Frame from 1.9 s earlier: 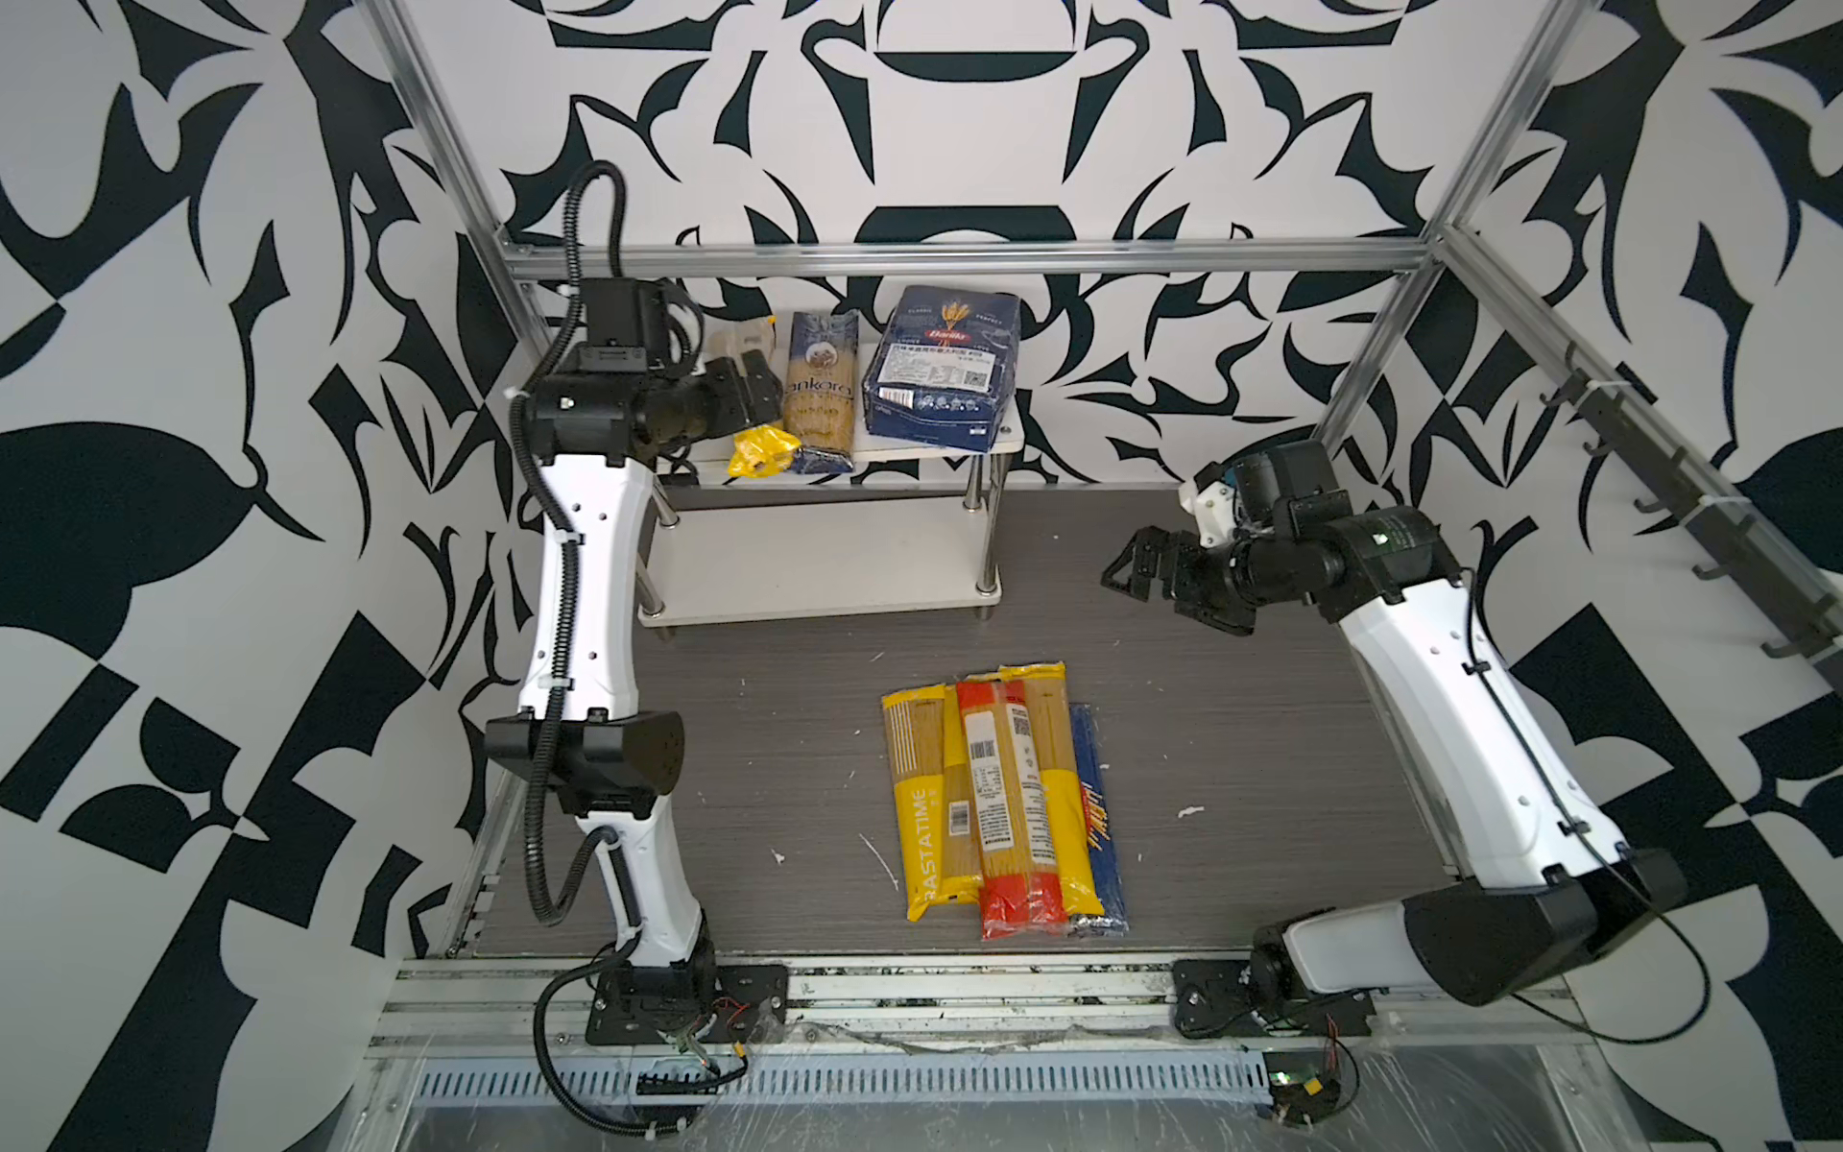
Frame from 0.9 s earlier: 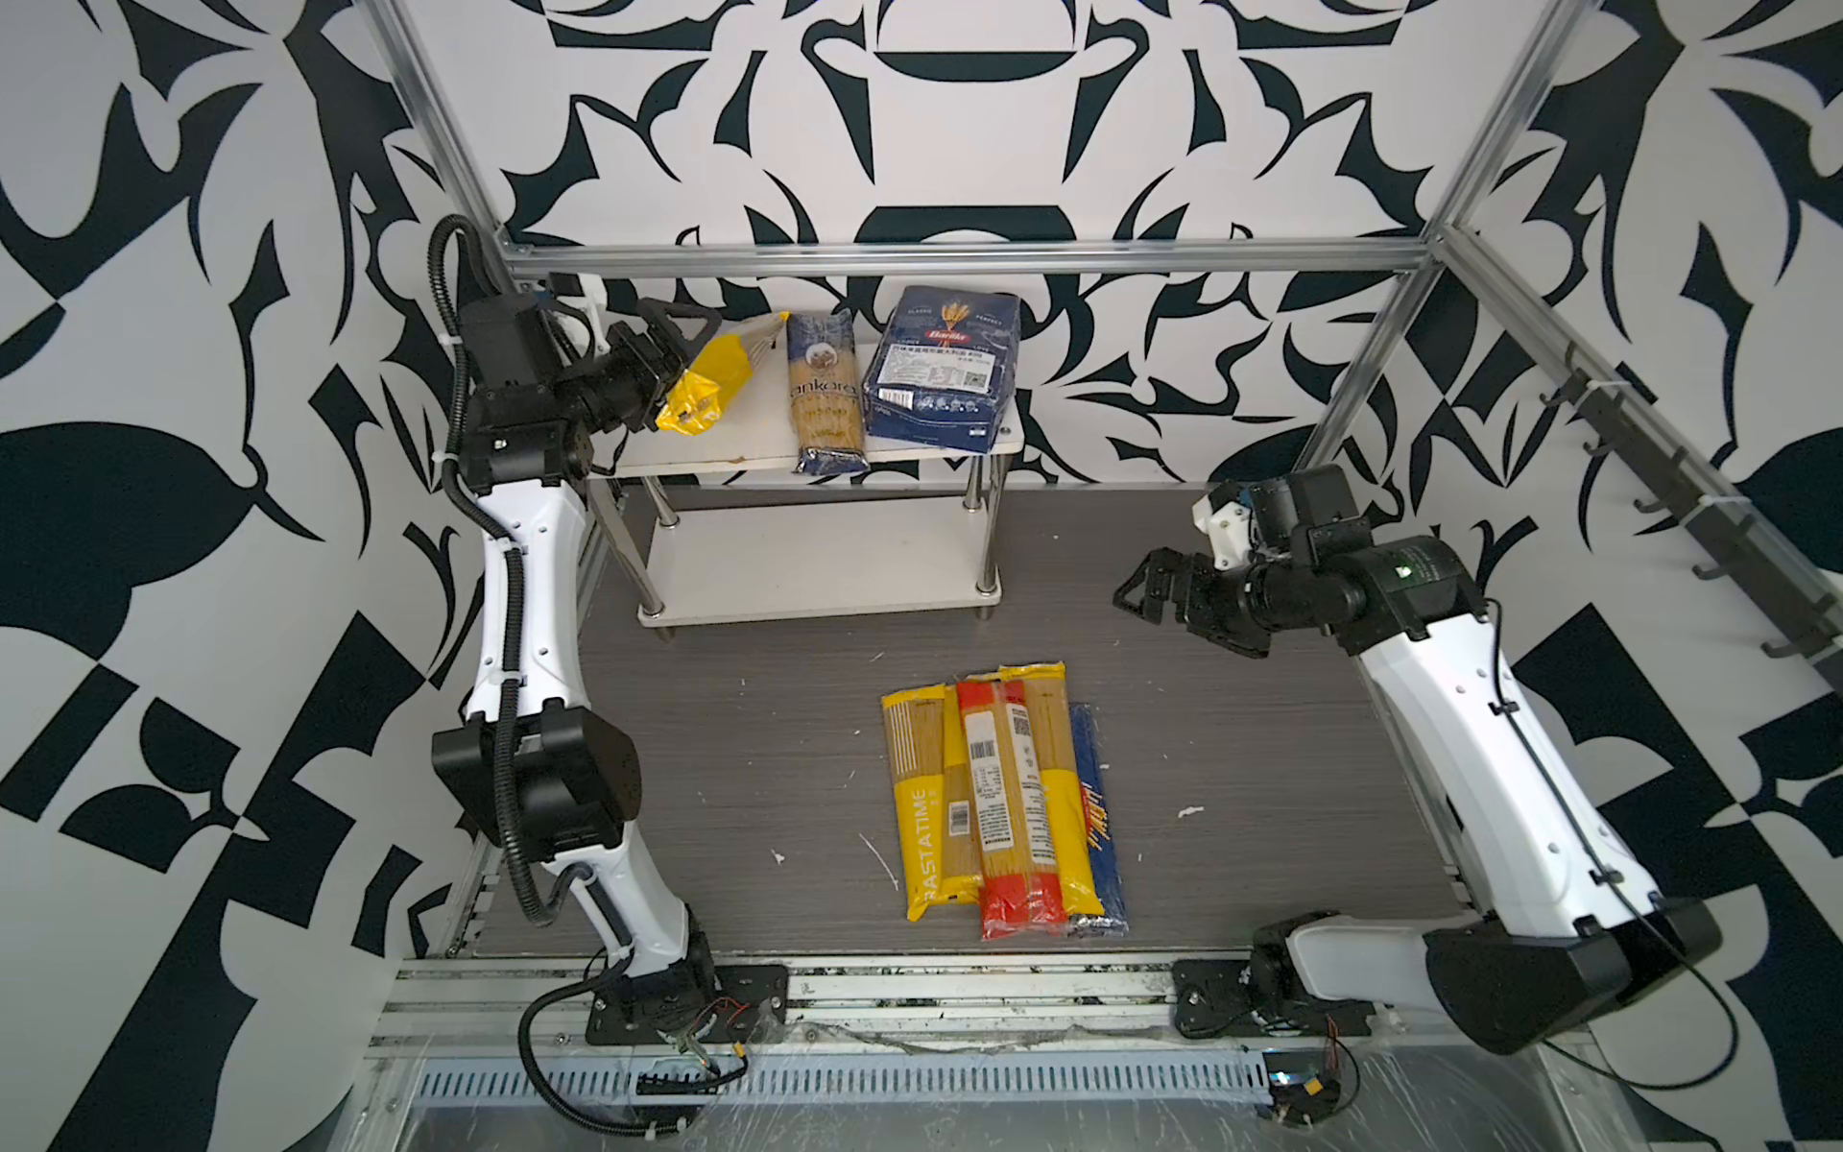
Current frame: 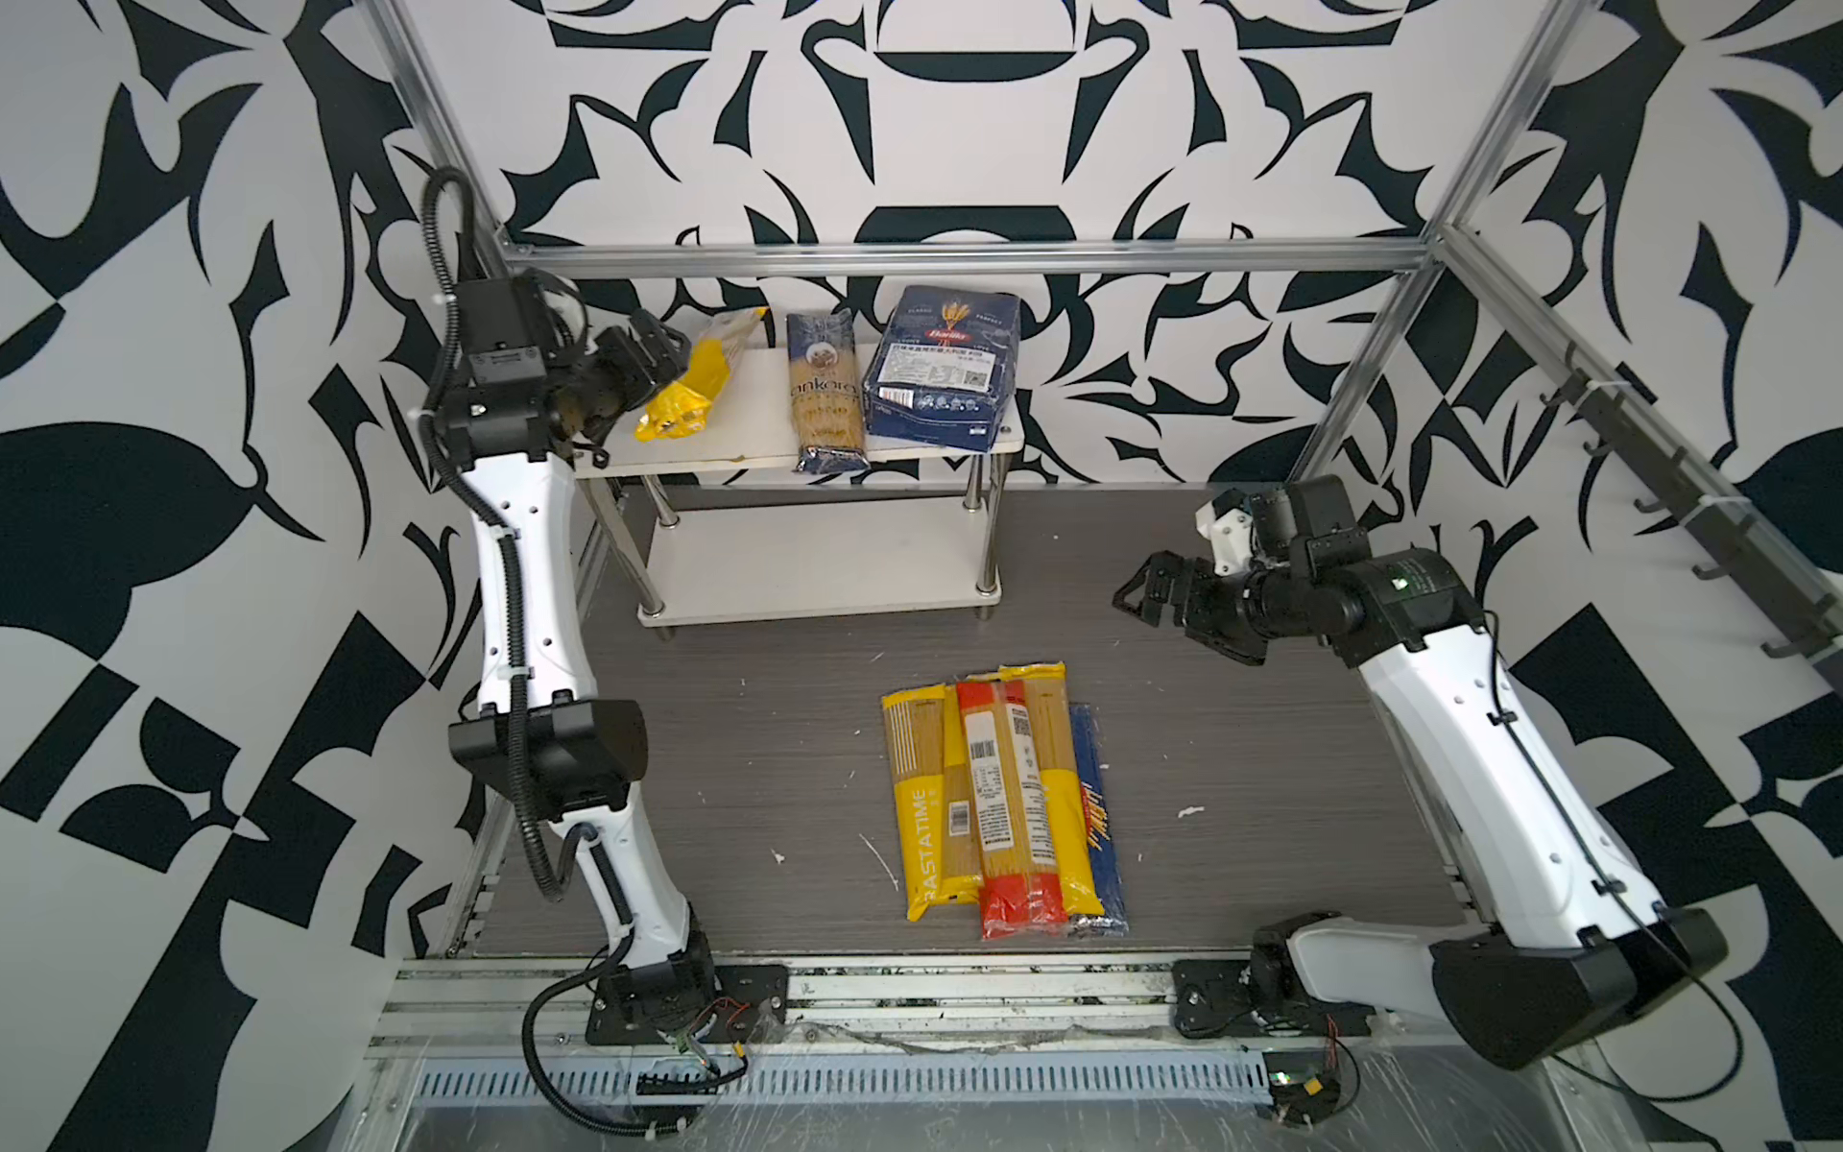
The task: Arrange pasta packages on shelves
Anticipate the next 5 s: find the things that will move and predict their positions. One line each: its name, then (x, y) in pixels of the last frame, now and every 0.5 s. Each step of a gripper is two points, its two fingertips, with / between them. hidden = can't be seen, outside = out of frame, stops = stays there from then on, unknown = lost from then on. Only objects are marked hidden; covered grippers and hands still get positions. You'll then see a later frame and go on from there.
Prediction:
yellow spaghetti bag: (708, 374) (729, 412) (729, 418) (750, 432) (755, 435) (755, 435) (755, 434) (755, 429) (749, 406) stops
left gripper: (671, 357)/(691, 346) (700, 395)/(729, 392) (706, 400)/(734, 397) (722, 398)/(778, 397) (726, 400)/(798, 399) (684, 453)/(752, 447) (712, 550)/(773, 545) (720, 527)/(778, 527) (714, 490)/(763, 490) (726, 467)/(778, 467) (743, 538)/(798, 536)
right gripper: (1114, 602)/(1149, 622) (1106, 599)/(1140, 619) (1091, 599)/(1126, 616) (1094, 604)/(1131, 624) (1094, 615)/(1131, 633) (1091, 611)/(1128, 627) (1088, 613)/(1126, 628) (1109, 634)/(1149, 654) stops

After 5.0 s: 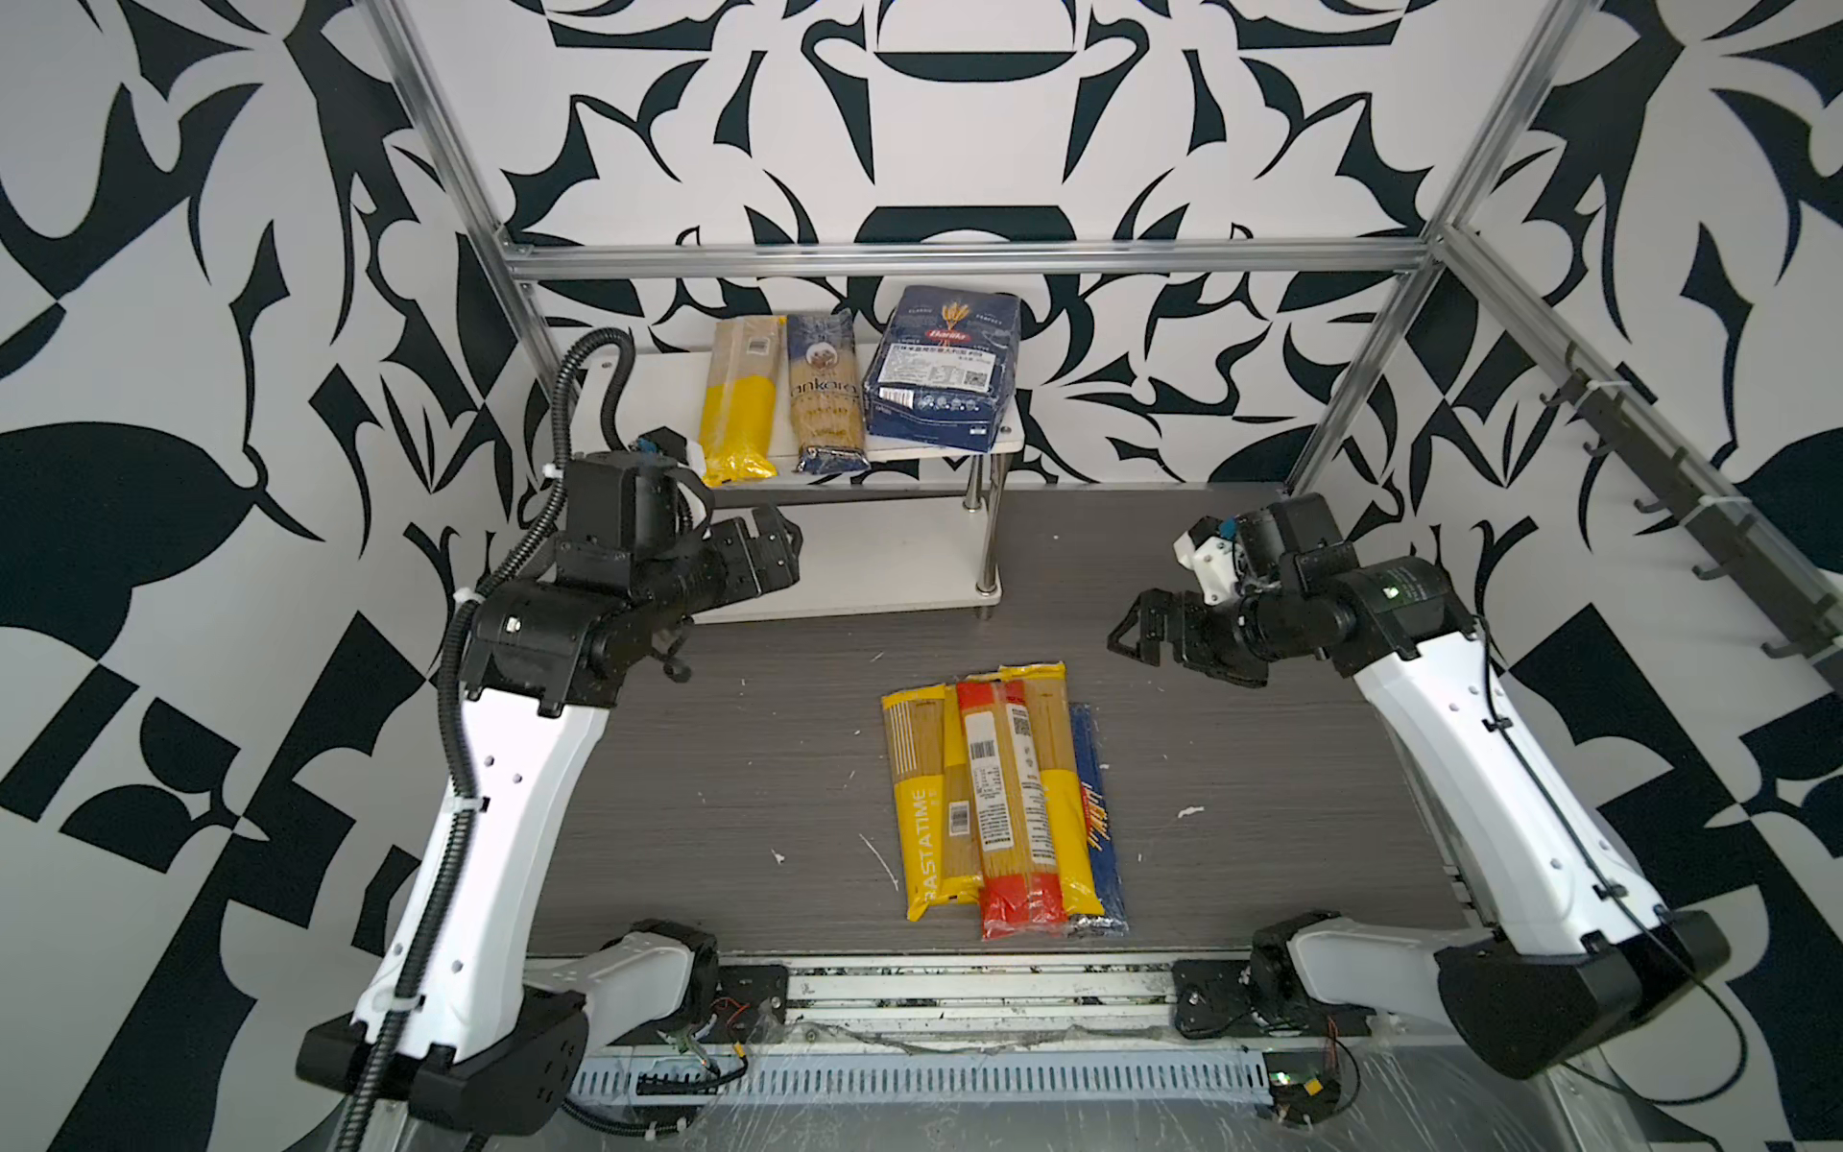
red spaghetti bag with white label: (1008, 798) (1008, 798) (1008, 798) (1008, 798) (1008, 798) (1008, 798) (992, 799) (929, 808) (860, 783) (807, 752) (823, 725)
left gripper: (743, 539)/(798, 536) (899, 671)/(958, 671) (1017, 750)/(1081, 754) (1052, 813)/(1122, 821) (1041, 854)/(1110, 860) (1028, 867)/(1097, 870) (996, 868)/(1047, 867) (934, 857)/(986, 852) (852, 832)/(904, 829) (784, 804)/(836, 805) (786, 777)/(838, 782)
right gripper: (1109, 645)/(1146, 662) (1142, 678)/(1184, 704) (1194, 728)/(1228, 758) (1213, 765)/(1246, 800) (1222, 776)/(1257, 817) (1227, 783)/(1264, 827) (1224, 781)/(1261, 824) (1212, 771)/(1247, 809) (1183, 734)/(1217, 766) (1154, 695)/(1186, 721) (1136, 673)/(1170, 696)

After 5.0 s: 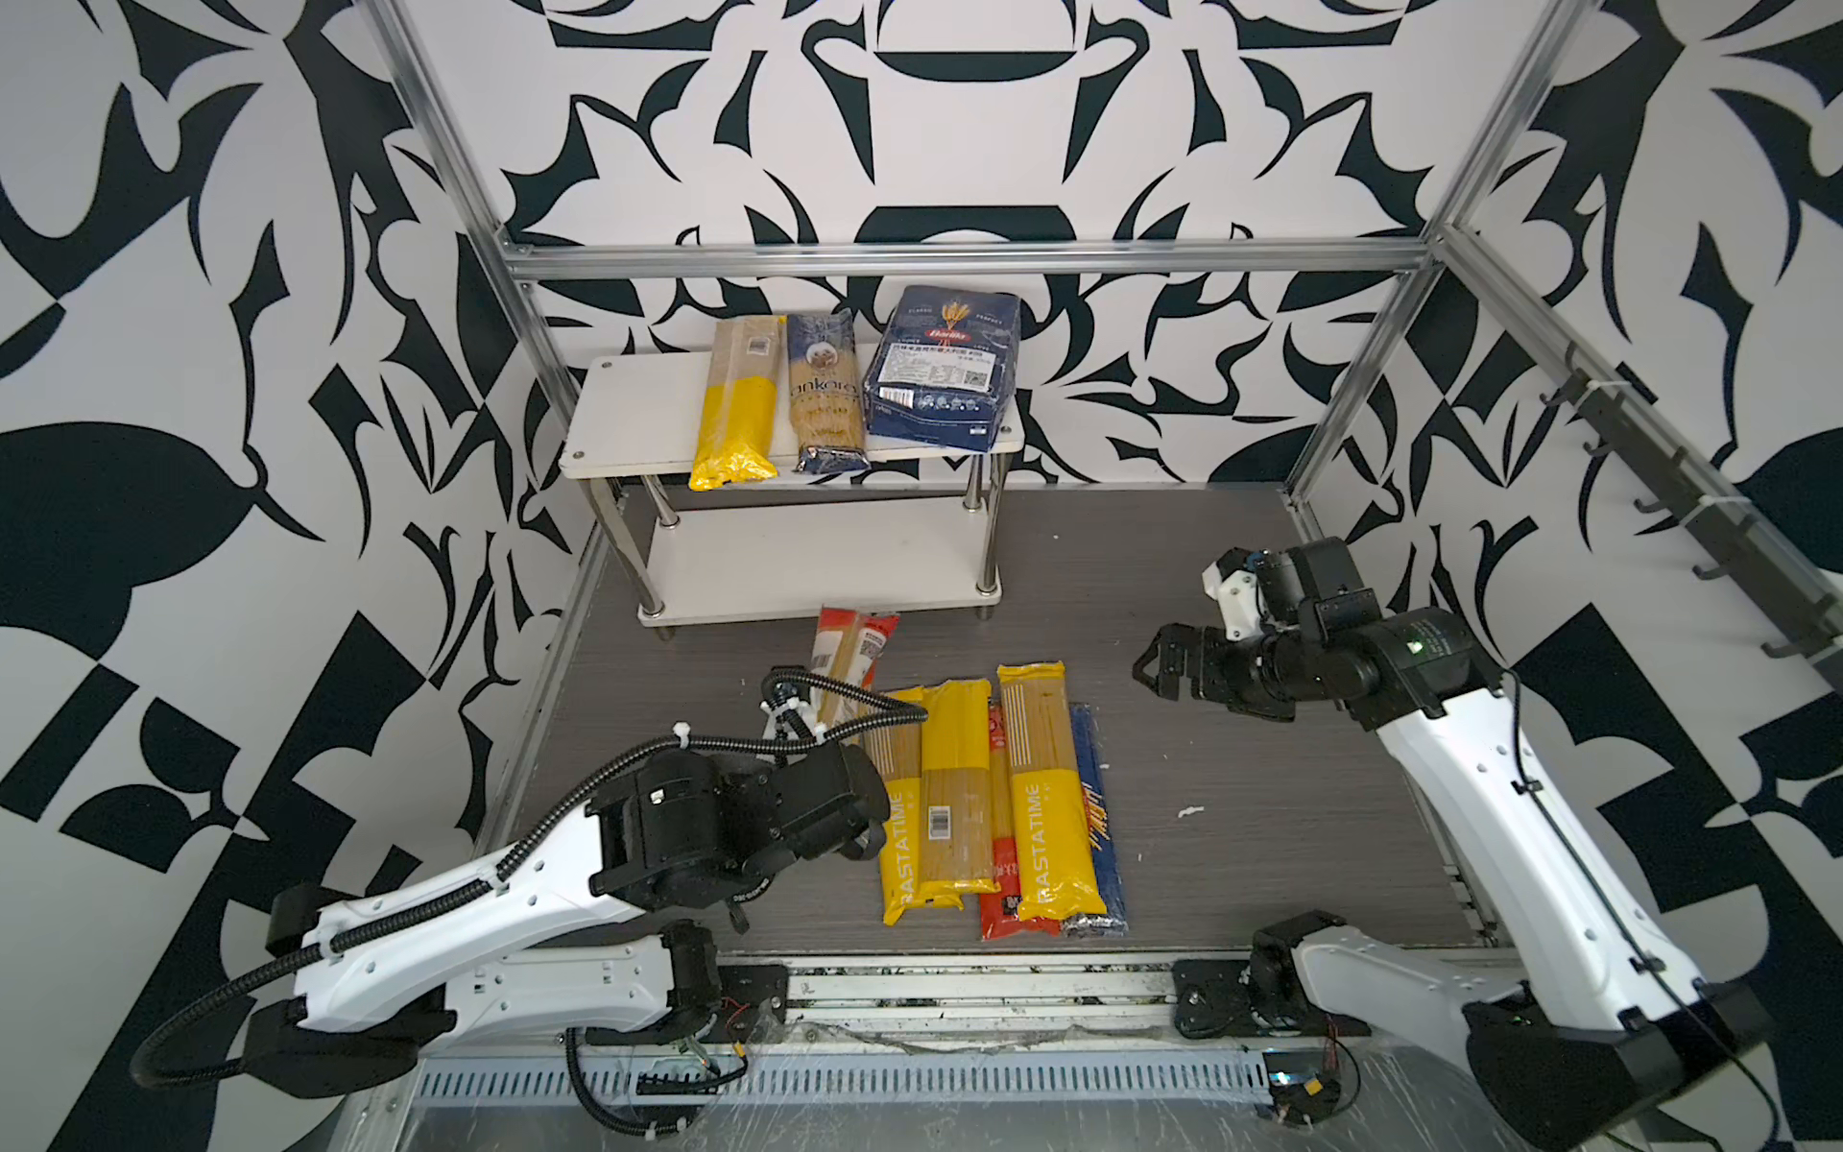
red spaghetti bag with white label: (824, 723) (878, 639) (878, 530) (780, 441) (686, 379) (636, 359) (660, 396) stops
left gripper: (786, 775)/(838, 780) (826, 703)/(872, 717) (824, 613)/(870, 628) (743, 525)/(792, 536) (661, 439)/(708, 444) (613, 397)/(653, 396) (628, 392)/(663, 390) (619, 386)/(677, 383) (659, 482)/(720, 477) (712, 578)/(771, 573) (802, 682)/(858, 677)
right gripper: (1135, 671)/(1169, 694) (1126, 645)/(1158, 668) (1117, 622)/(1149, 642) (1123, 605)/(1152, 625) (1124, 577)/(1152, 597) (1128, 558)/(1151, 577) (1124, 554)/(1144, 569) (1124, 555)/(1145, 570) (1138, 593)/(1164, 613) (1147, 638)/(1178, 661) (1153, 677)/(1186, 700)

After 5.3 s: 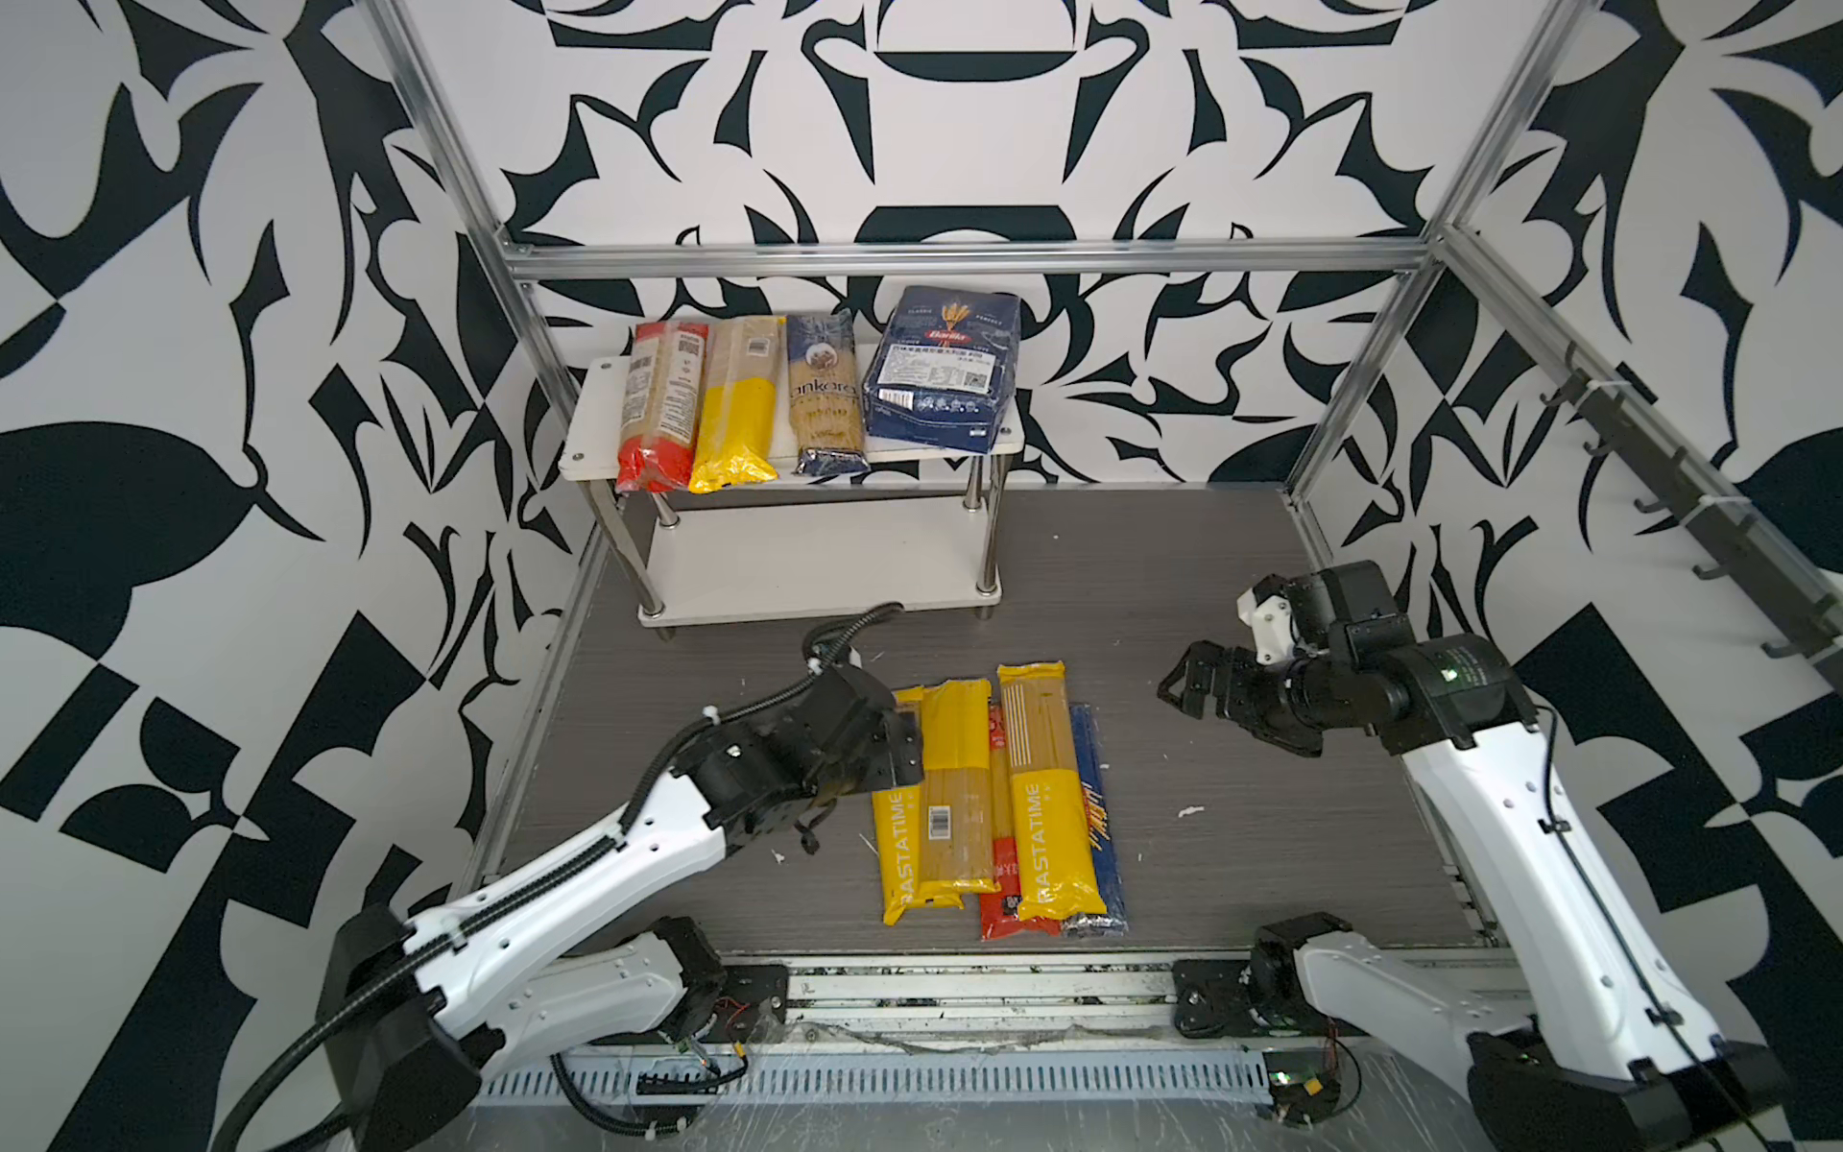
yellow spaghetti bag with barcode: (956, 786) (956, 786) (956, 786) (957, 785) (954, 783) (906, 796) (858, 756) (821, 700) (849, 645) (859, 602) (877, 556)
yellow Pastatime spaghetti bag: (907, 804) (907, 804) (907, 804) (907, 804) (904, 805) (861, 823) (845, 829) stops
left gripper: (864, 740)/(921, 737) (911, 773)/(977, 770) (936, 798)/(1010, 795) (932, 810)/(1003, 807) (928, 815)/(989, 810) (885, 811)/(943, 805) (836, 775)/(893, 772) (798, 717)/(852, 711) (829, 631)/(878, 634) (839, 590)/(883, 593) (857, 554)/(898, 557)
right gripper: (1158, 691)/(1192, 714) (1163, 706)/(1199, 730) (1166, 715)/(1205, 741) (1166, 718)/(1207, 743) (1164, 718)/(1205, 741) (1159, 707)/(1197, 730) (1149, 684)/(1184, 705) (1140, 654)/(1172, 674) (1146, 631)/(1175, 651) (1163, 621)/(1187, 641) (1189, 626)/(1208, 644)

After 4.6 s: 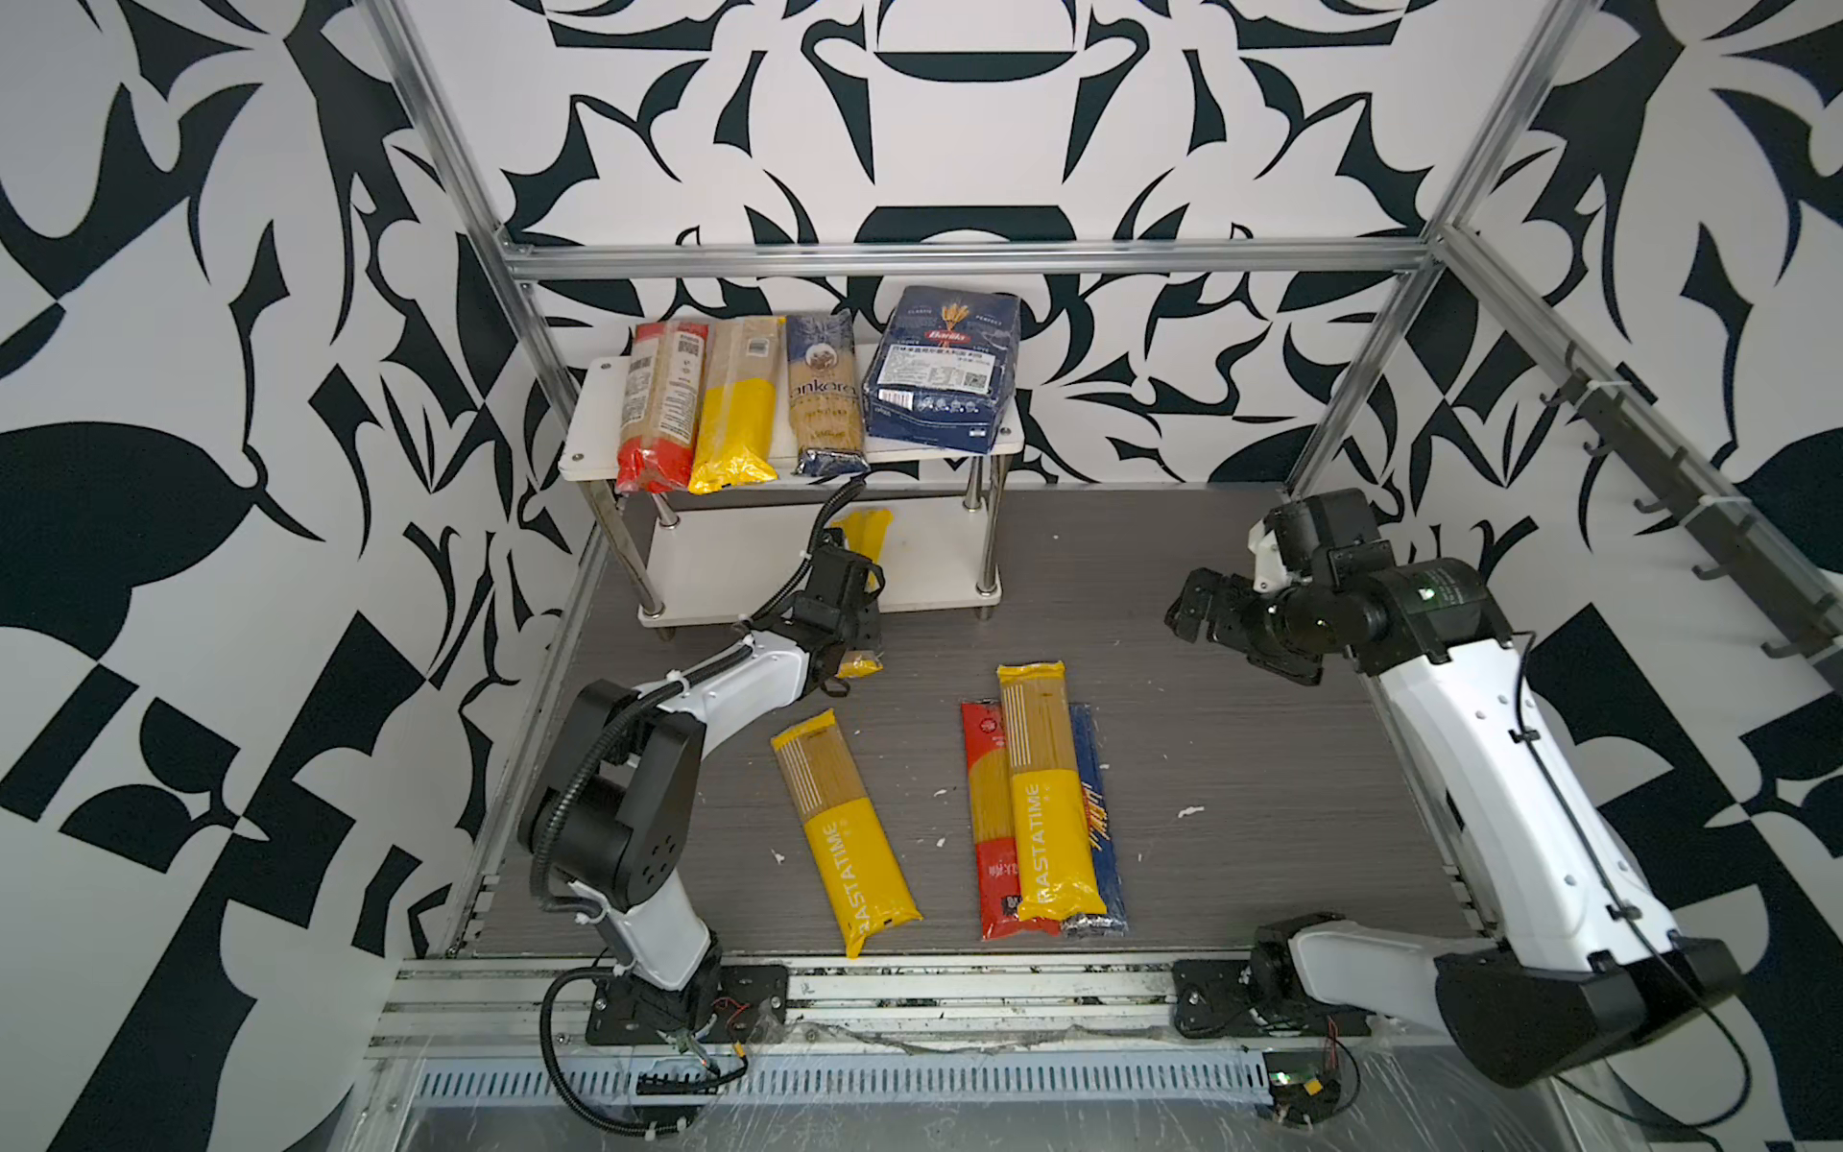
yellow spaghetti bag with barcode: (861, 593) (881, 547) (901, 536) (904, 536) (909, 538) (920, 546) stops
left gripper: (841, 582)/(884, 585) (861, 547)/(901, 550) (881, 541)/(919, 550) (884, 544)/(923, 552) (889, 547)/(929, 555) (896, 549)/(946, 554) (898, 552)/(957, 553) (881, 582)/(940, 582) (883, 705)/(946, 708) (906, 876)/(978, 886) (855, 942)/(930, 956)
right gripper: (1166, 619)/(1189, 639) (1195, 628)/(1212, 645) (1230, 651)/(1247, 671) (1237, 665)/(1254, 685) (1192, 650)/(1214, 670) (1156, 626)/(1184, 650) (1147, 622)/(1180, 649) (1151, 632)/(1185, 661) (1157, 656)/(1192, 685) (1165, 688)/(1202, 719) (1171, 719)/(1213, 756)

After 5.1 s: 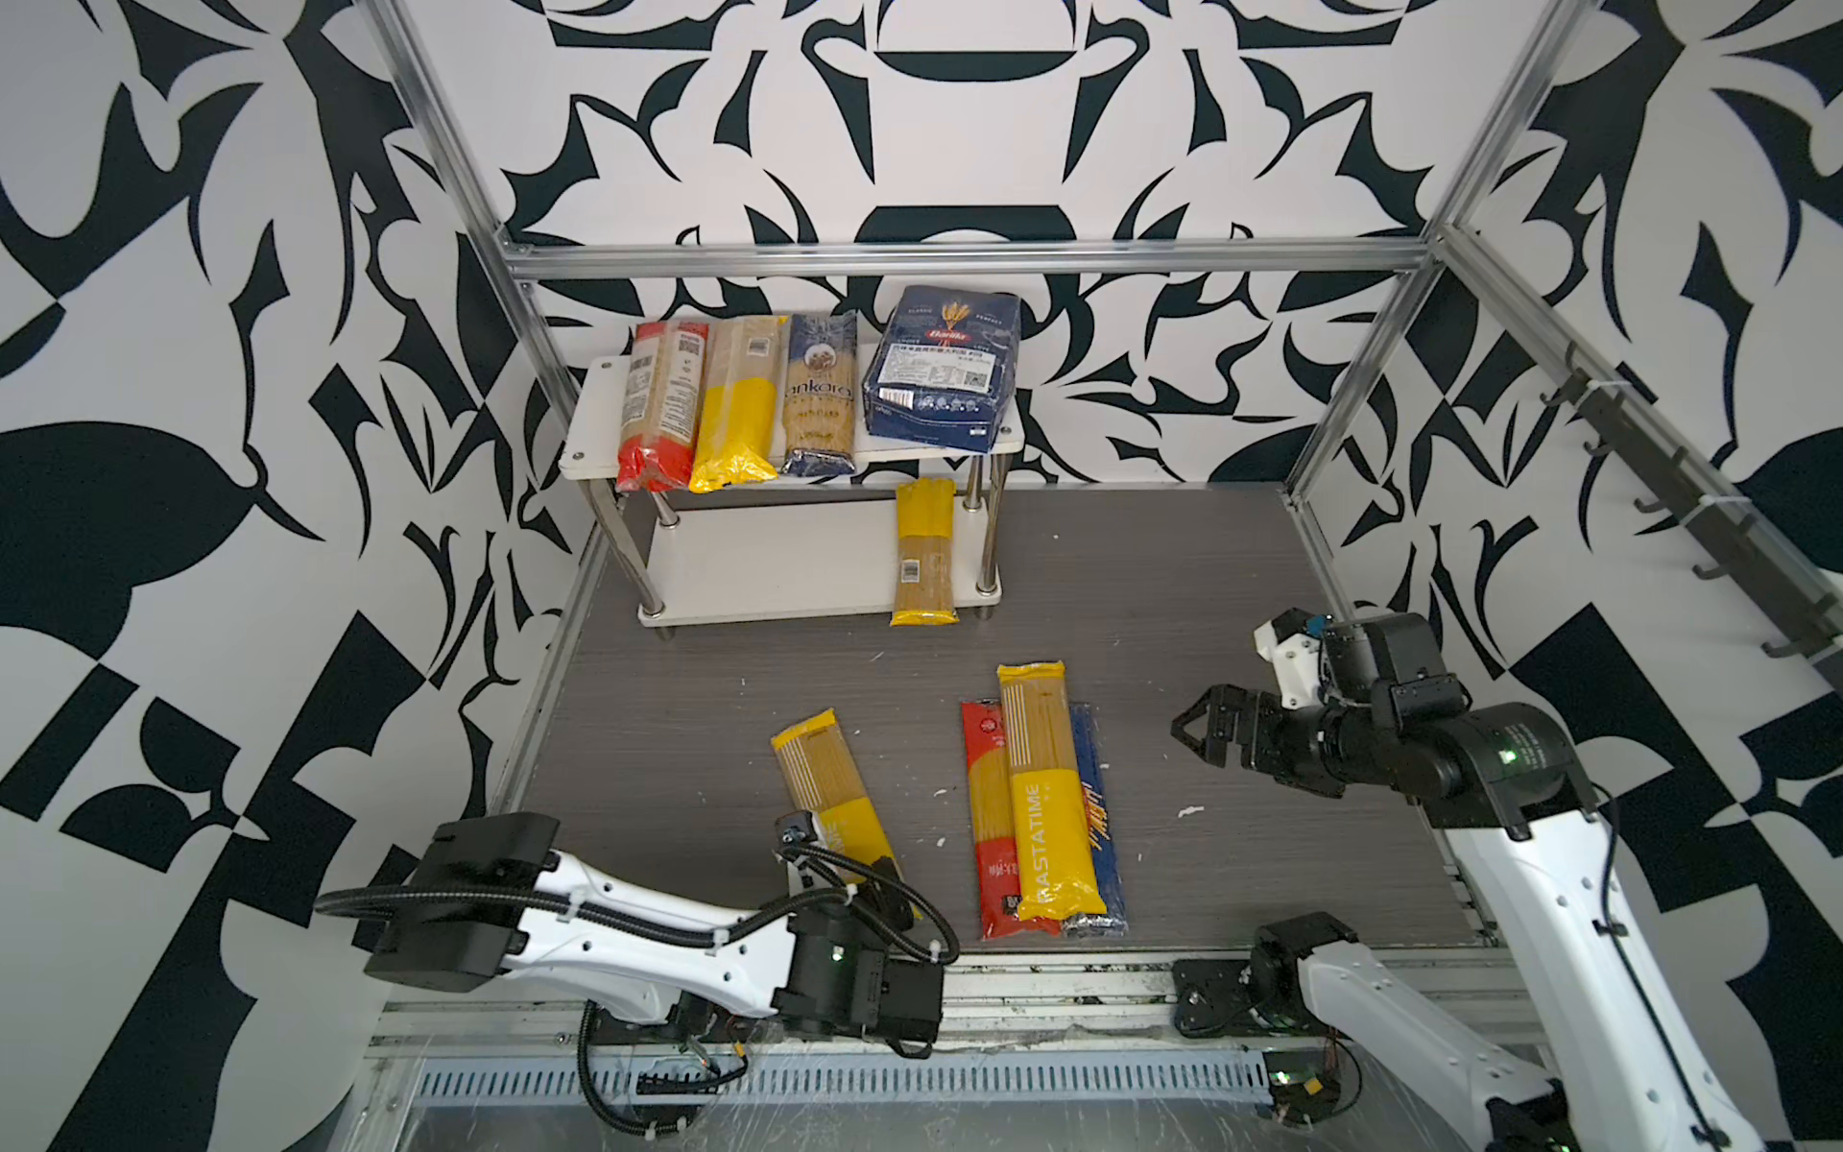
yellow Pastatime spaghetti bag: (844, 829) (844, 829) (844, 829) (844, 829) (844, 829) (844, 829) (844, 829) (844, 829) (846, 829) (827, 795) (815, 763)
left gripper: (841, 950)/(916, 965) (778, 858)/(847, 873) (776, 866)/(852, 858) (774, 874)/(858, 844) (772, 881)/(864, 829) (795, 888)/(891, 841) (815, 895)/(915, 854) (825, 888)/(904, 863) (826, 885)/(894, 864) (806, 854)/(870, 839) (798, 815)/(858, 806)
right gripper: (1172, 726)/(1215, 763) (1163, 723)/(1207, 755) (1152, 708)/(1193, 737) (1140, 694)/(1180, 720) (1129, 680)/(1166, 703) (1133, 685)/(1170, 709) (1137, 690)/(1174, 716) (1137, 689)/(1175, 715) (1127, 661)/(1165, 682) (1126, 647)/(1161, 667) (1126, 639)/(1161, 660)

